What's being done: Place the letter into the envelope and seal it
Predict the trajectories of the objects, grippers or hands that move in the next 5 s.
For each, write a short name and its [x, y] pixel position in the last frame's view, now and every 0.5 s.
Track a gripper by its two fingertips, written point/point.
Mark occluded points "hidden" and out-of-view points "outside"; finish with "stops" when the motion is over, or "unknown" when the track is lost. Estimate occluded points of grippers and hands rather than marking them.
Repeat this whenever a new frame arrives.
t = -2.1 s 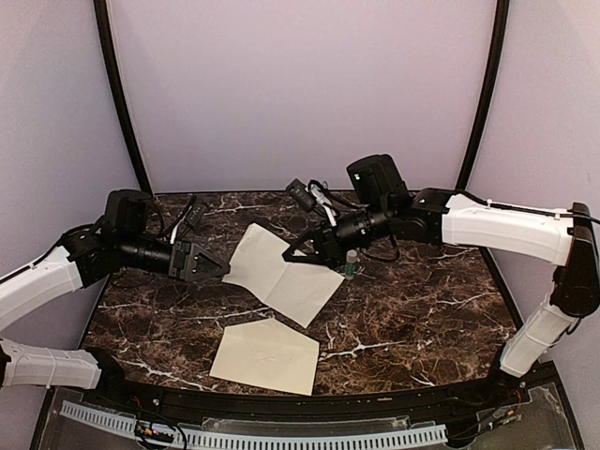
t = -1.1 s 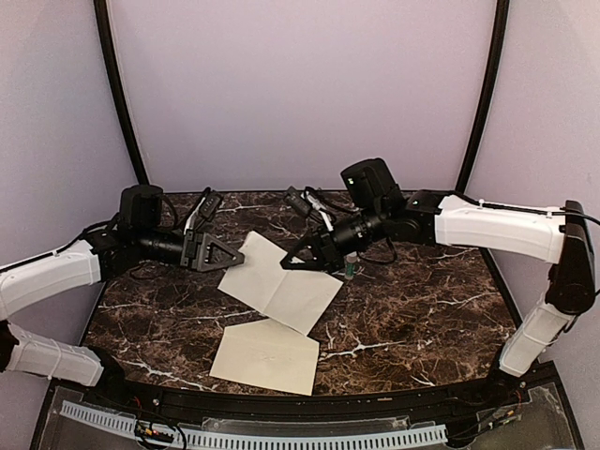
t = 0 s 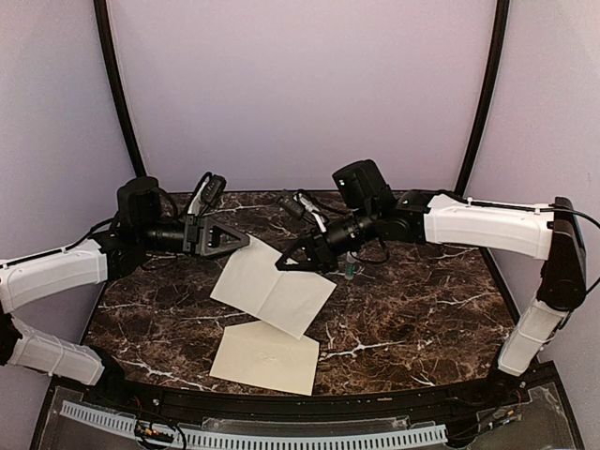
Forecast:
white paper letter: [273, 286] [273, 286] [274, 285] [273, 287] [270, 291] [269, 291] [265, 285] [268, 275] [272, 264] stops
robot's left gripper: [250, 244]/[248, 241] [248, 234]/[246, 230] [245, 228]/[243, 224] [233, 215]/[235, 212] [252, 246]/[251, 251] [251, 252]/[250, 252] [250, 248]/[249, 248] [246, 233]/[244, 237] [219, 193]/[231, 207] [262, 244]/[269, 258] [263, 249]/[265, 253]
robot's right gripper: [278, 266]/[278, 266] [276, 265]/[276, 265] [278, 270]/[278, 270] [279, 271]/[279, 271] [276, 274]/[276, 274] [276, 275]/[276, 275] [280, 276]/[282, 270] [286, 270]/[286, 270] [282, 249]/[282, 249] [272, 235]/[272, 235] [271, 239]/[271, 239]

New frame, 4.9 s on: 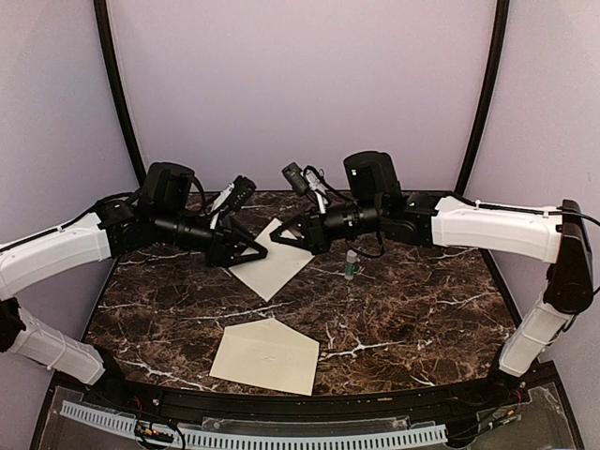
white paper letter: [272, 260] [272, 261] [275, 268] [279, 269] [282, 266] [279, 265] [275, 261] [271, 262] [268, 248] [262, 221] [268, 221]
robot's left gripper: [263, 247]/[266, 254] [264, 254]/[265, 254] [268, 262]/[268, 263] [270, 258]/[270, 258] [268, 259]/[269, 266] [259, 264]/[259, 264] [257, 257]/[259, 266] [273, 246]/[274, 252] [266, 232]/[266, 232] [256, 205]/[256, 205] [257, 207]/[258, 212]
robot's right gripper: [271, 238]/[272, 237] [276, 241]/[282, 233] [282, 234]/[289, 219] [285, 242]/[285, 241] [290, 242]/[290, 241] [298, 251]/[299, 246] [301, 248]/[301, 248] [296, 252]/[296, 252] [297, 250]/[301, 236] [281, 235]/[282, 226] [273, 222]/[273, 221]

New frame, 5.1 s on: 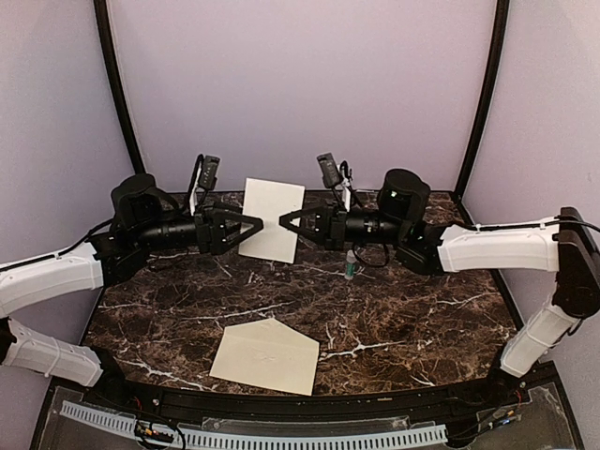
white paper letter: [271, 220] [327, 206] [349, 204] [353, 207] [353, 208] [345, 213] [337, 206] [307, 204] [290, 232] [279, 258] [270, 251]
cream envelope: [266, 357] [266, 357] [266, 357] [267, 355] [267, 334] [259, 299] stops
robot's left gripper: [256, 215]/[261, 223] [261, 293]/[274, 299] [274, 308]/[286, 318] [276, 326]/[279, 330] [263, 304]/[263, 305] [235, 274]/[235, 273] [230, 275]/[243, 263] [206, 226]/[225, 215] [254, 208]/[257, 214] [269, 239]/[269, 243] [267, 240]/[267, 240]
robot's right gripper: [282, 219]/[282, 219] [349, 196]/[349, 196] [356, 209]/[356, 208] [360, 209]/[360, 209] [361, 209]/[361, 209] [353, 213]/[353, 213] [343, 206]/[343, 206] [317, 205]/[317, 205] [296, 236]/[296, 236] [284, 258]/[284, 258] [288, 266]/[293, 256]

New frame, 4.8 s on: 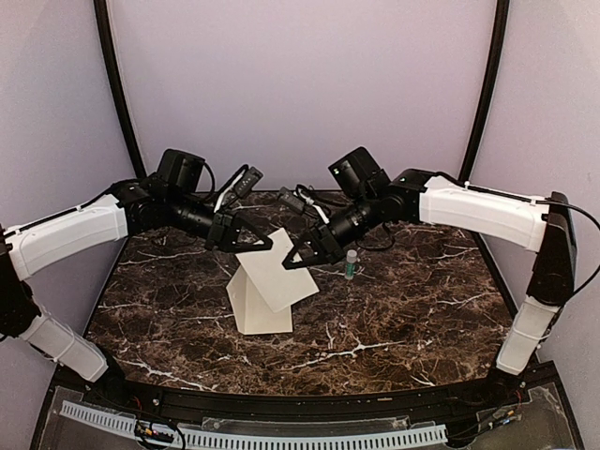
white paper letter: [277, 270] [263, 229] [252, 204] [250, 204] [266, 219] [267, 260] [263, 271] [259, 276] [252, 278] [245, 287] [244, 294]
robot's left gripper: [271, 245]/[271, 245] [244, 212]/[245, 213] [223, 187]/[223, 187] [222, 189]/[222, 188] [208, 199]/[224, 198] [262, 234]/[268, 247] [265, 251]/[265, 256] [266, 258]/[266, 258] [247, 260]/[247, 261] [225, 269]/[226, 269] [224, 277]/[224, 277]
robot's right gripper: [285, 266]/[285, 266] [303, 242]/[314, 231] [276, 221]/[279, 219] [273, 213]/[273, 213] [288, 219]/[288, 219] [288, 261]/[288, 261] [285, 270]/[285, 270] [286, 273]/[287, 270] [300, 248]/[317, 237] [275, 285]/[295, 278] [269, 297]/[286, 293]

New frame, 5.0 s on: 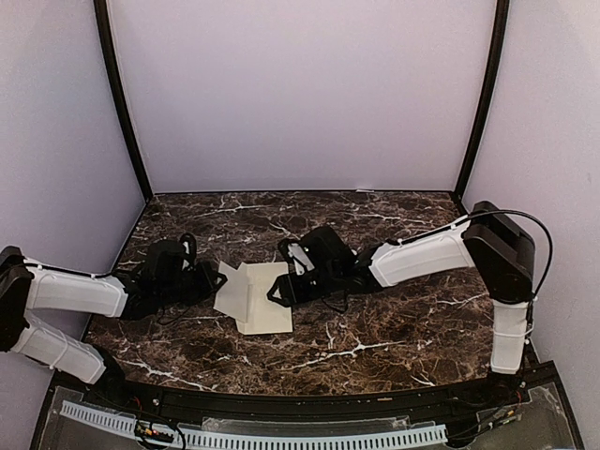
white paper letter: [244, 294] [245, 299] [246, 304] [248, 304] [250, 303] [253, 301] stops
robot's left gripper: [224, 277]/[224, 277] [226, 282]/[226, 281] [225, 290]/[225, 289] [227, 289]/[228, 289] [229, 290]/[230, 289] [231, 287]/[231, 286] [237, 289]/[238, 289] [223, 280]/[236, 274] [224, 296]/[232, 294] [227, 303]/[231, 302] [226, 305]/[229, 304]
robot's right gripper: [269, 297]/[286, 293] [269, 306]/[285, 303] [268, 307]/[283, 304] [267, 307]/[282, 304] [265, 307]/[279, 305] stops

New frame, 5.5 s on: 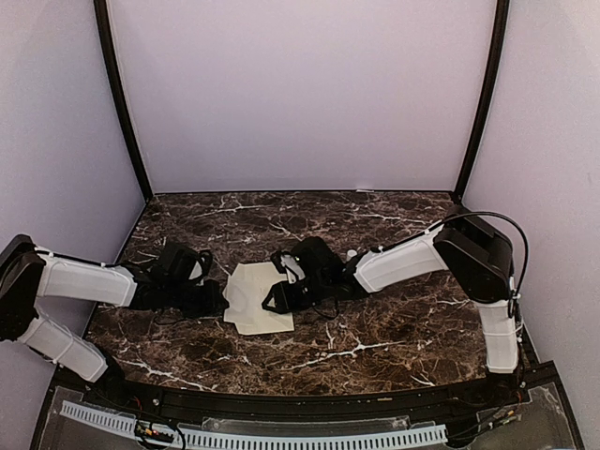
robot's left gripper: [227, 305]/[228, 305] [229, 304]/[230, 304] [236, 304]/[236, 304] [239, 305]/[240, 305] [242, 305]/[242, 305] [242, 305]/[243, 305] [243, 304]/[244, 304] [248, 304]/[249, 304] [254, 305]/[255, 305] [244, 300]/[257, 296] [246, 301]/[260, 297]
robot's right gripper: [264, 307]/[275, 305] [264, 307]/[275, 305] [263, 307]/[274, 306] [263, 307]/[274, 306] [266, 300]/[283, 299] [275, 292]/[293, 292] stops

